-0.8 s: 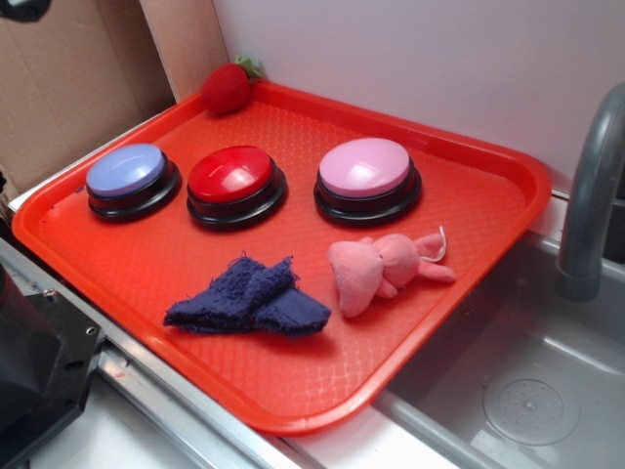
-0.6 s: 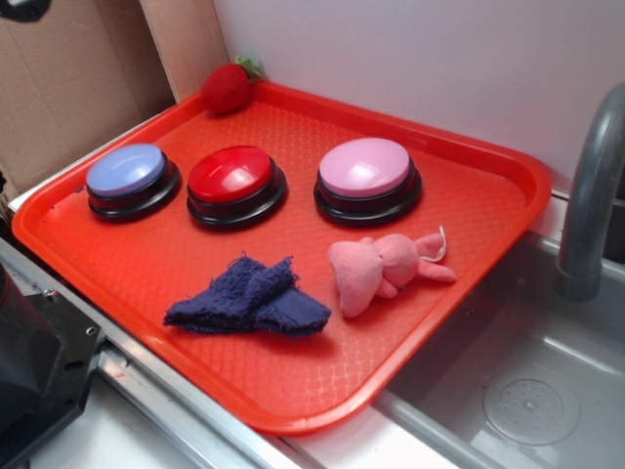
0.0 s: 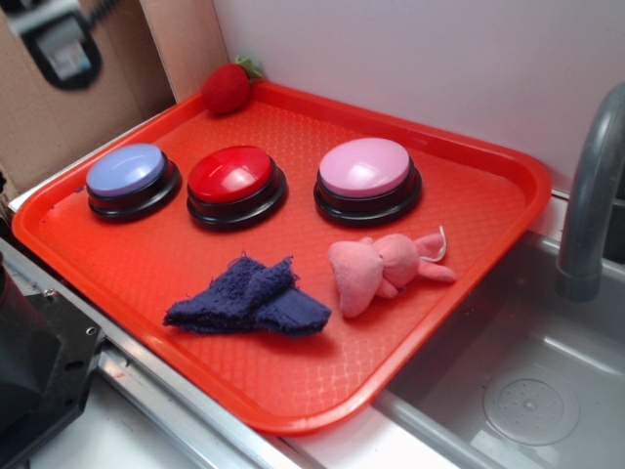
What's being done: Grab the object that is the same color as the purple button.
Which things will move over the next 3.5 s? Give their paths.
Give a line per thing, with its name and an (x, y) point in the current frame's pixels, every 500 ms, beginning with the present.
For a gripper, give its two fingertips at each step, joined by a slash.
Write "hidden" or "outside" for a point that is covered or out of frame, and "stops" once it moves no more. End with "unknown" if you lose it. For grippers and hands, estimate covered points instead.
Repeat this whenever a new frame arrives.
dark purple cloth: (248, 302) (248, 302) (248, 302) (246, 304) (236, 297) (217, 282) (171, 185) (121, 87)
robot's right gripper: (65, 15)/(81, 58) (223, 125)/(217, 196) (288, 221)/(269, 288) (302, 281)/(270, 345) (297, 293)/(272, 341) (272, 268)/(265, 303) (210, 167)/(224, 193) (142, 51)/(169, 66)

